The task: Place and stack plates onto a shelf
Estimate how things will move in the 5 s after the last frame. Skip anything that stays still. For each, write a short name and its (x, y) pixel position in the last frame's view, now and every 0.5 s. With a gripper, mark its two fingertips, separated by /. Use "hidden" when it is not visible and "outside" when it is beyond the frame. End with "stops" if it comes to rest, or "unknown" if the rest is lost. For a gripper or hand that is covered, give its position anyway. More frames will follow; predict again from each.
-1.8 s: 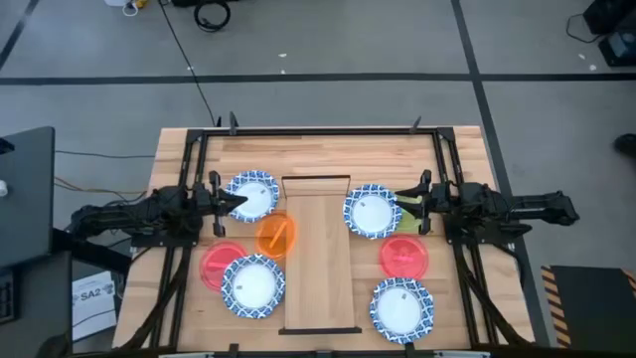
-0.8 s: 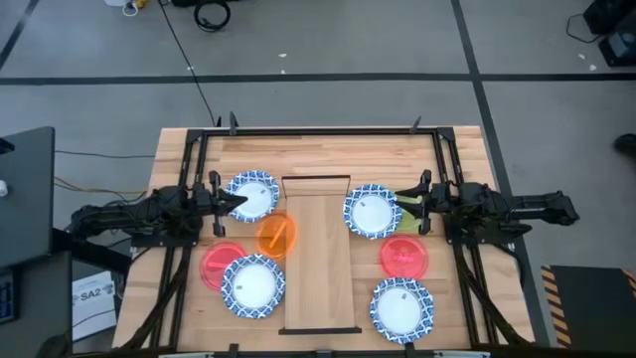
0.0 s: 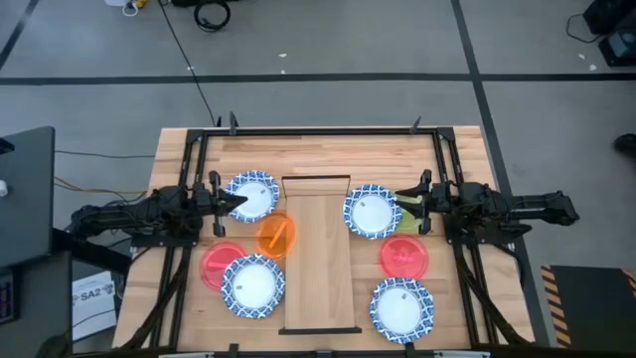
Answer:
robot's right gripper: (394, 200)/(394, 192) (394, 202)/(395, 187) (393, 205)/(396, 182) (395, 201)/(396, 183) (397, 187)/(403, 173) (392, 180)/(404, 169) (389, 183)/(403, 173) (385, 194)/(398, 184) (382, 200)/(394, 190) (383, 200)/(391, 193) (385, 198)/(389, 194)

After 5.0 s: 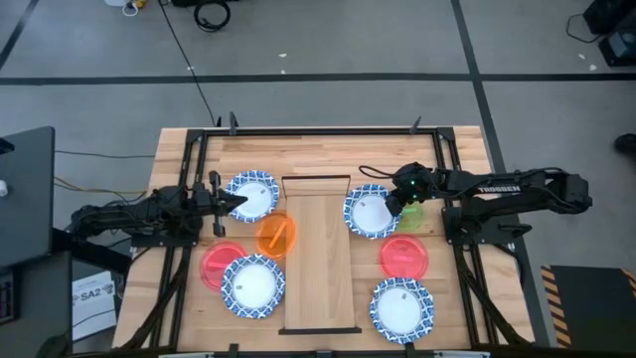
blue patterned paper plate: (373, 211) (375, 211) (374, 210) (373, 210) (374, 210) (371, 222) (360, 242) (345, 262) (332, 279) (327, 290) (329, 294)
robot's right gripper: (385, 198)/(389, 194) (386, 197)/(387, 195) (386, 196)/(386, 196) (384, 194)/(384, 194) (387, 192)/(387, 192) (380, 201)/(380, 201) (365, 221)/(365, 221) (351, 240)/(351, 240) (334, 252)/(334, 252) (331, 266)/(331, 266) (331, 269)/(331, 269)

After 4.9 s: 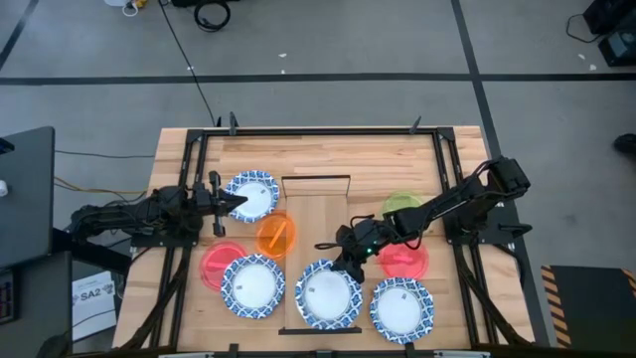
robot's left gripper: (248, 198)/(248, 199) (248, 198)/(248, 199) (248, 198)/(248, 199) (248, 198)/(248, 199) (248, 198)/(248, 199) (248, 198)/(248, 199) (248, 198)/(248, 199) (247, 197)/(247, 198) (240, 188)/(241, 193) (254, 185)/(255, 196) (280, 196)/(280, 207)
robot's right gripper: (331, 269)/(331, 269) (332, 273)/(332, 273) (329, 270)/(329, 270) (328, 268)/(328, 268) (328, 270)/(329, 268) (328, 272)/(329, 266) (327, 270)/(328, 261) (327, 270)/(327, 259) (328, 266)/(326, 255) (335, 251)/(332, 240) (332, 241)/(331, 230)

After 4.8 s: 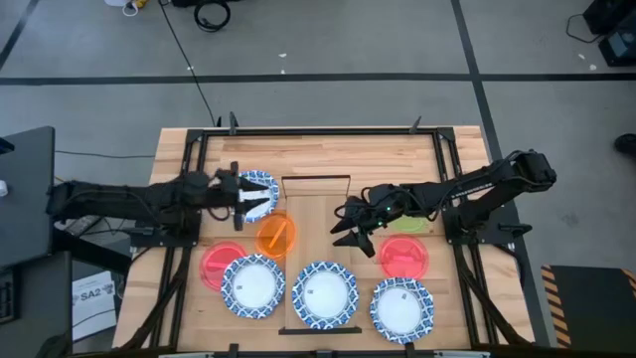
robot's left gripper: (270, 188)/(271, 199) (295, 206)/(293, 217) (296, 217)/(291, 226) (294, 211)/(290, 220) (294, 212)/(290, 221) (298, 217)/(293, 226) (302, 214)/(298, 223) (295, 220)/(290, 228) (294, 222)/(291, 227) (293, 222)/(292, 223) (294, 214)/(293, 215)

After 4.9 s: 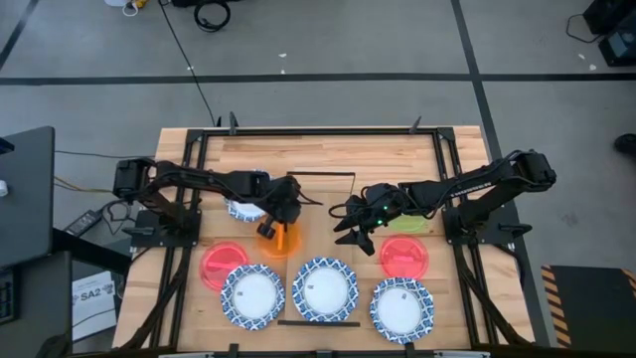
orange plastic plate: (279, 237) (295, 228) (311, 219) (317, 216) (320, 215) (321, 215) (321, 216) (320, 222) stops
robot's left gripper: (293, 216)/(293, 217) (298, 204)/(298, 205) (310, 194)/(310, 194) (315, 195)/(315, 196) (316, 193)/(316, 194) (316, 193)/(316, 194) (316, 193)/(316, 194) (317, 190)/(317, 196) (317, 189)/(318, 195) (317, 189)/(317, 196) (303, 193)/(303, 200)
robot's right gripper: (335, 242)/(334, 231) (336, 242)/(335, 231) (349, 235)/(346, 224) (354, 232)/(351, 220) stops

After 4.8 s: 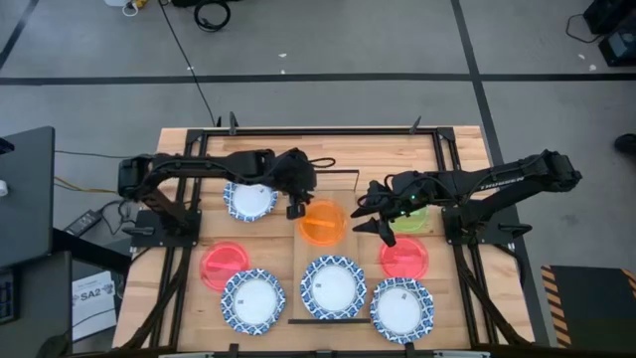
robot's left gripper: (313, 191)/(313, 197) (280, 187)/(281, 194) (239, 167)/(242, 172) (232, 162)/(236, 166) (233, 164)/(241, 173) (231, 172)/(239, 180) (231, 177)/(236, 183) (233, 179)/(235, 182) (233, 179)/(234, 181) (233, 180)/(234, 180) (232, 175)/(233, 175)

